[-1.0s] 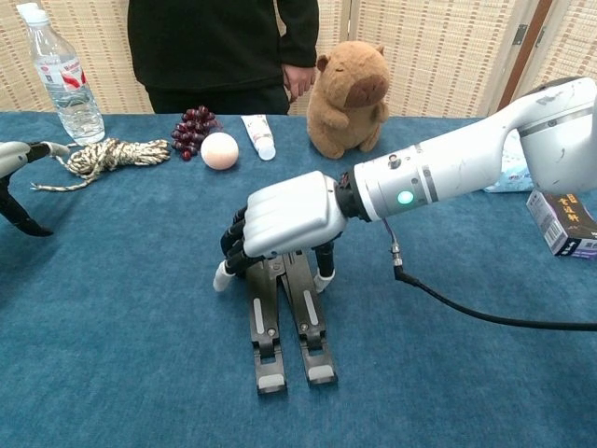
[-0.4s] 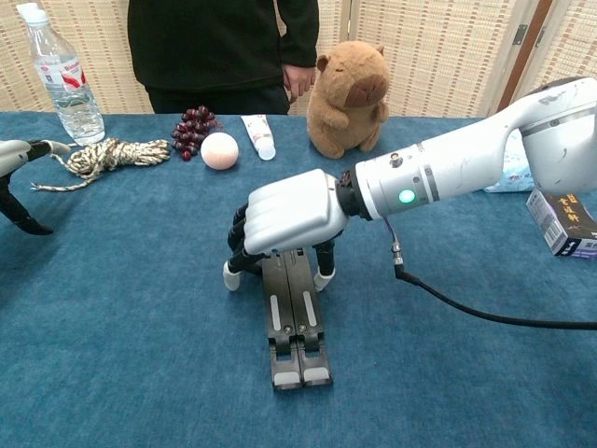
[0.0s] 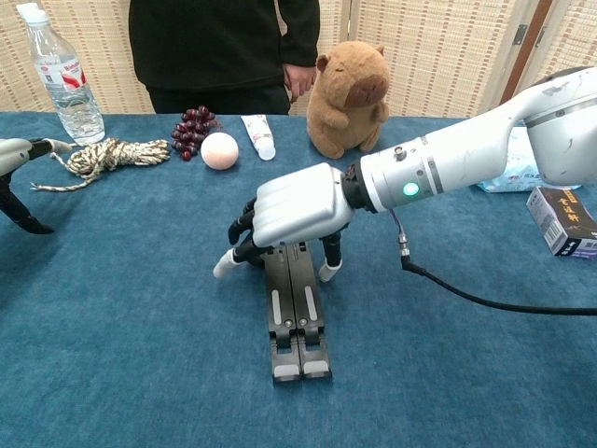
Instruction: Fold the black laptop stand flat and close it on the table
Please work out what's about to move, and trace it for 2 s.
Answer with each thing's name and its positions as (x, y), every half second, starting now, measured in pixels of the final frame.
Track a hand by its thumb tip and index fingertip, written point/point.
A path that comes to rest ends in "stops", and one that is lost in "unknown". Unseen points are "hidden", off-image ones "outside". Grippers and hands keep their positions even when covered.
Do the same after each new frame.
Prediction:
left robot hand: (71, 148)/(51, 231) (73, 141)/(53, 225) (81, 126)/(59, 214) (81, 107)/(49, 207) (56, 96)/(18, 216)
right robot hand: (323, 278)/(216, 274) (327, 259)/(218, 250) (342, 225)/(238, 194) (397, 193)/(300, 127) (510, 199)/(428, 104)
human hand on the right: (286, 89)/(291, 101) (287, 88)/(292, 101) (288, 88)/(292, 100) (289, 87)/(293, 99) (302, 77)/(304, 89)

